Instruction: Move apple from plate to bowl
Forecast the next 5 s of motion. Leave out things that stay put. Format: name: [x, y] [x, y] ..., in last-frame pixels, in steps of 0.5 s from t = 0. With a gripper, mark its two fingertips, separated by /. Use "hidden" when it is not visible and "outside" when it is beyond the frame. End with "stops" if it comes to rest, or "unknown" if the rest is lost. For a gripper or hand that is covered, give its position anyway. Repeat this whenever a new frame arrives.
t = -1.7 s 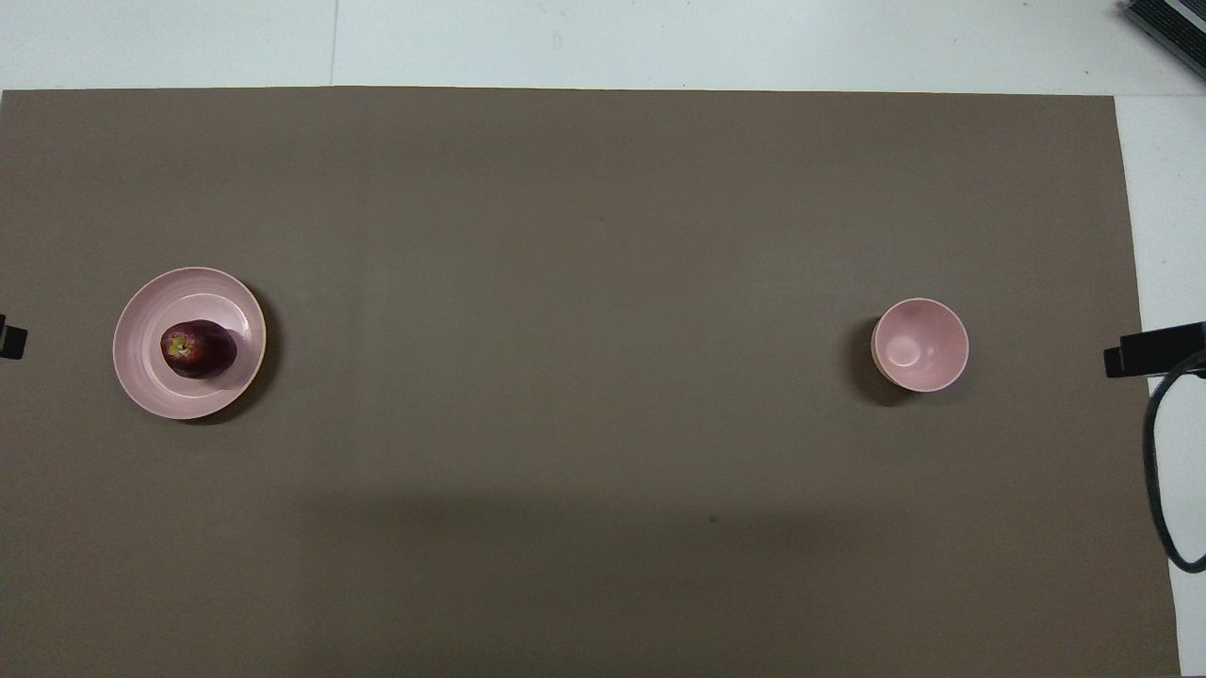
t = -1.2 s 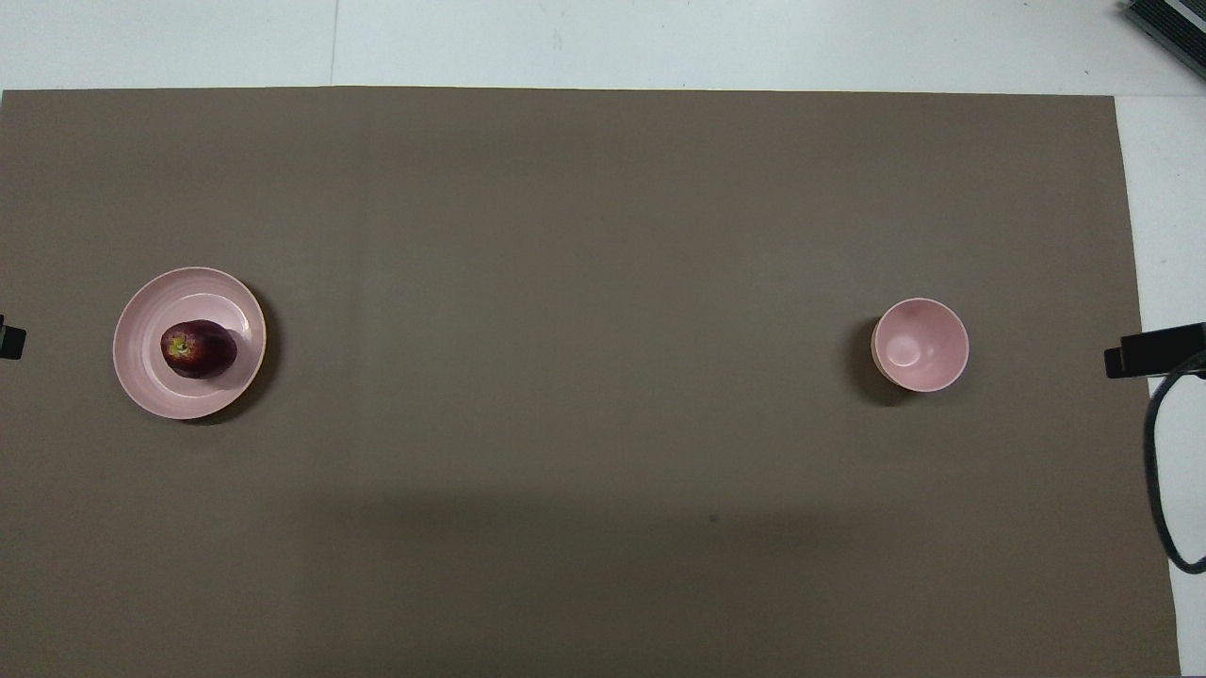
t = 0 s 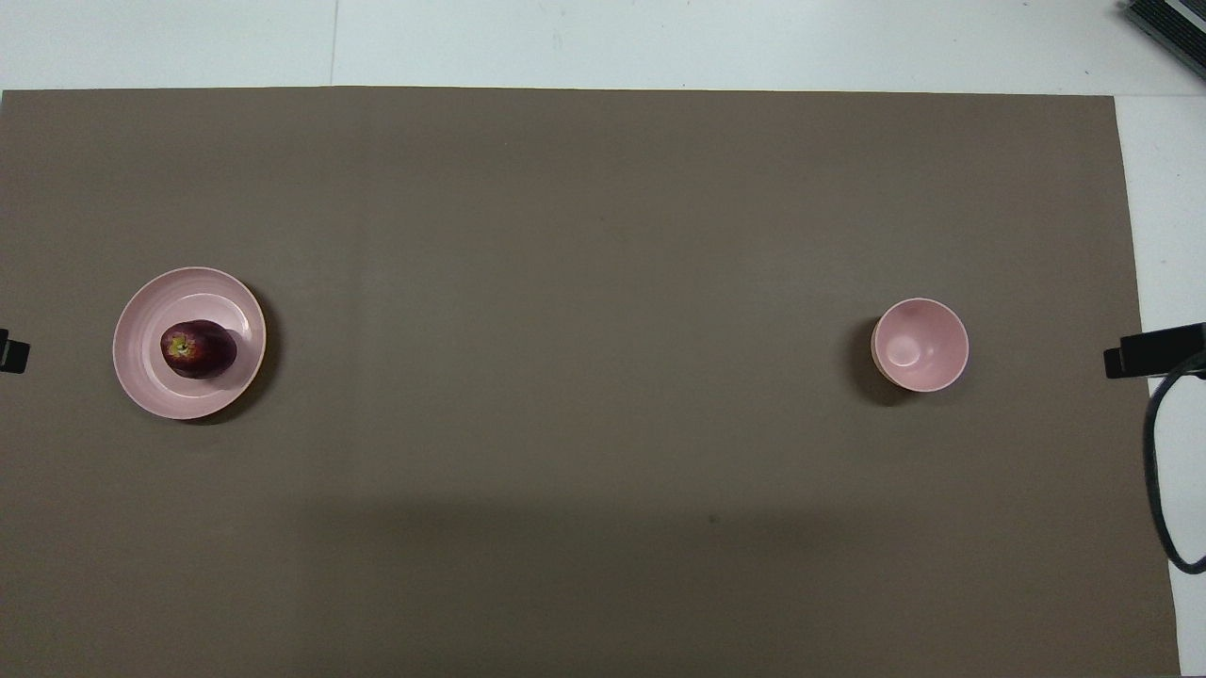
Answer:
dark red apple: [198, 348] [198, 348] [198, 348] [198, 348] [198, 348] [198, 348] [197, 347] [195, 334] [266, 343] [392, 366] [484, 388]
robot's left gripper: outside [37, 333]/outside [120, 325]/[19, 316] [138, 327]/[51, 310] [182, 330]/[105, 315] [206, 340]/[133, 329] [207, 342]/[148, 336] [197, 326]/[141, 319] [285, 333]/[230, 329] [403, 352]/[354, 352] [496, 371]/[450, 377]
robot's right gripper: outside/[1116, 363] outside/[1117, 363] outside/[1117, 363] outside/[1117, 363] outside/[1119, 363] outside/[1121, 363] outside/[1122, 365] outside/[1122, 365] outside/[1102, 365] [1109, 393]/[1021, 361] [981, 400]/[911, 339]

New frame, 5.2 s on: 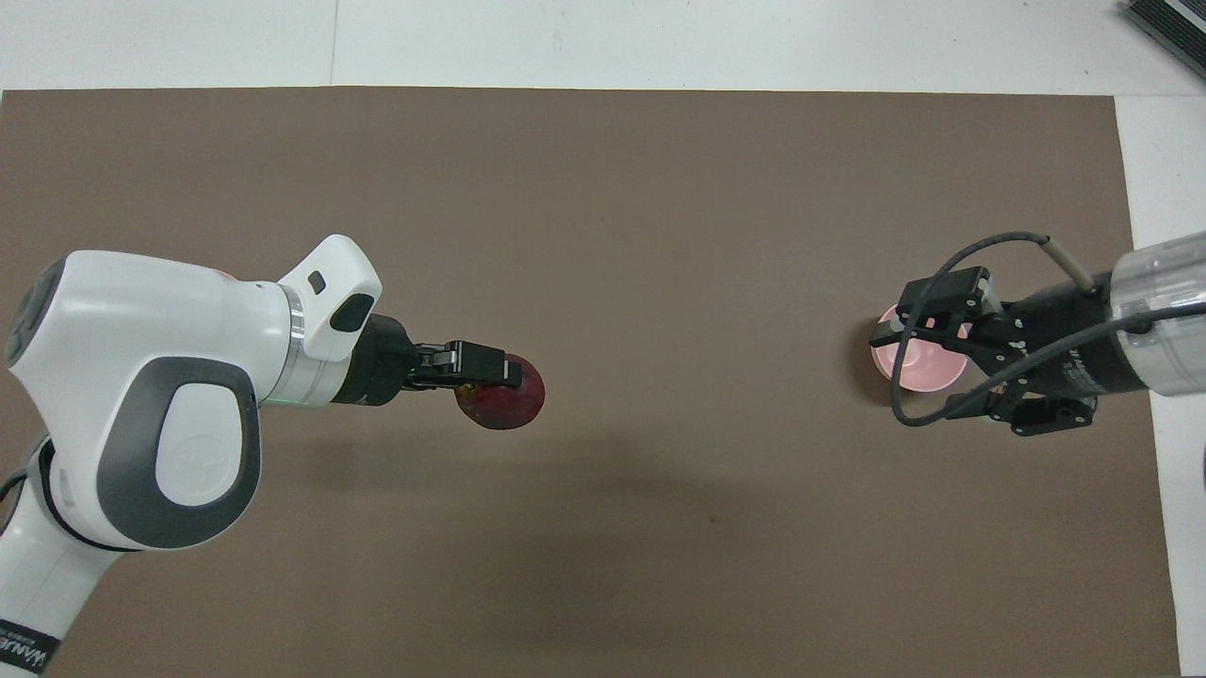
dark red apple: [499, 390] [560, 362] [599, 354] [615, 351] [618, 350] [618, 350] [618, 351] [618, 352] [620, 352] [643, 342] [729, 340]
robot's left gripper: [514, 371]/[467, 377] [571, 338]/[526, 351] [615, 327]/[570, 342] [628, 326]/[583, 343] [629, 326]/[584, 344] [629, 325]/[584, 344] [629, 325]/[584, 345] [629, 327]/[585, 346] [630, 313]/[573, 345] [618, 323]/[553, 347] [532, 360]/[460, 369]
robot's right gripper: [941, 405]/[875, 338] [829, 411]/[778, 334] [759, 380]/[729, 289] [703, 385]/[675, 296] [669, 396]/[639, 306] [644, 392]/[616, 305] [635, 399]/[605, 311] [627, 389]/[604, 318] [628, 388]/[605, 317] [648, 378]/[625, 307] [747, 370]/[711, 308]

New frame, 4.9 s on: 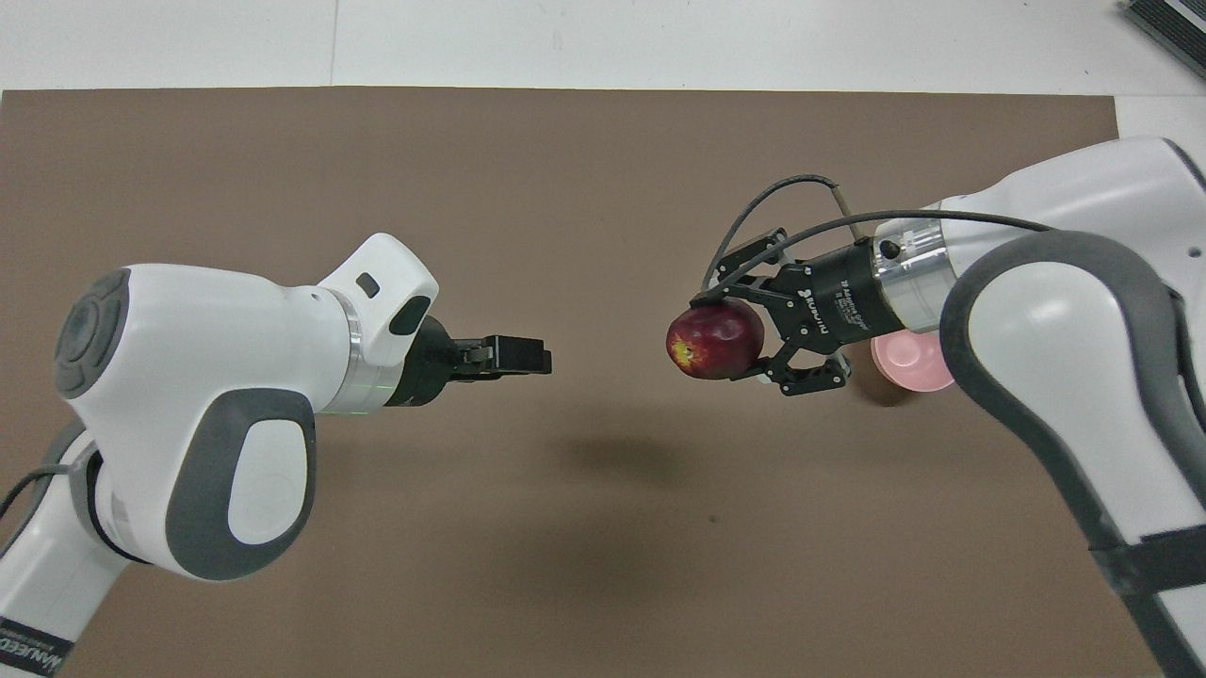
dark red apple: [716, 339] [837, 351] [913, 347] [931, 343] [927, 345] stops
robot's left gripper: [546, 358]/[475, 369] [443, 349]/[363, 347] [359, 309]/[267, 303] [244, 297]/[132, 285] [132, 304]/[8, 292] [63, 315]/outside [47, 331]/outside [13, 328]/outside stops
robot's right gripper: [726, 370]/[693, 305] [859, 368]/[803, 343] [954, 330]/[897, 336] [957, 334]/[904, 344] [950, 331]/[897, 341] [942, 334]/[890, 343] [939, 335]/[887, 344] [934, 341]/[883, 349] [932, 343]/[881, 351] [947, 335]/[883, 345] [995, 316]/[922, 324]

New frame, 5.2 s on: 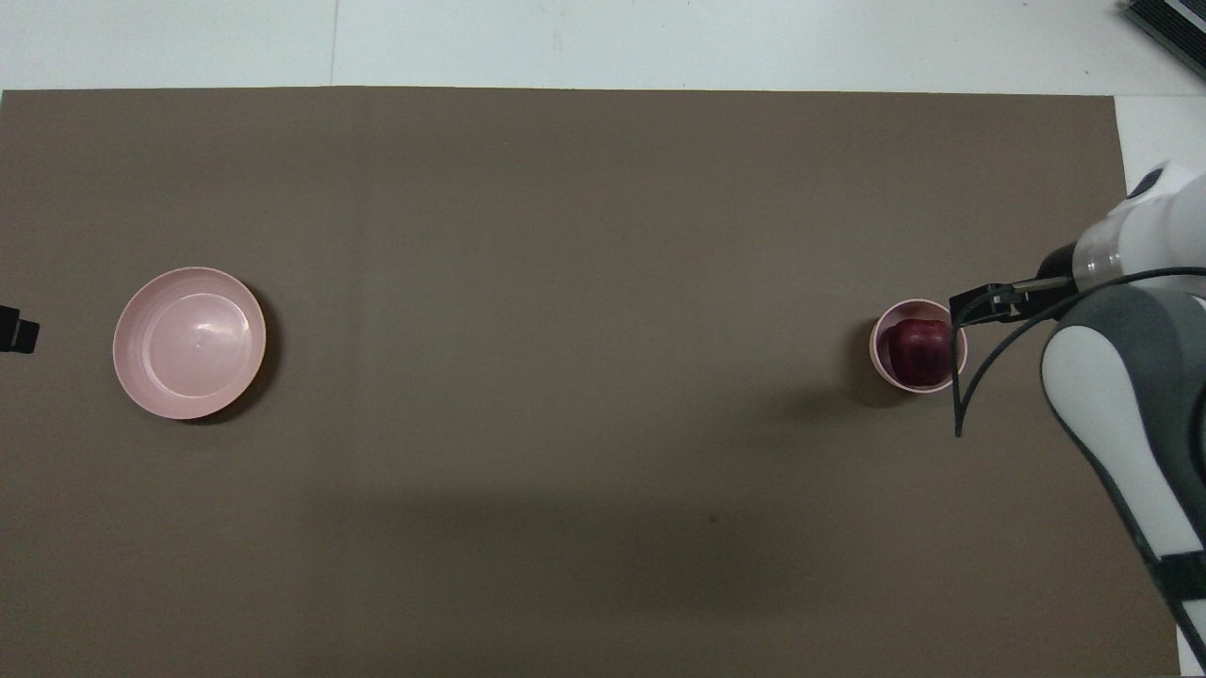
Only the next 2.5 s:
robot's right gripper: [1037, 312]/[956, 319] [1149, 348]/[1052, 353] outside/[1157, 375] outside/[1181, 355] outside/[1169, 353] outside/[1156, 350]

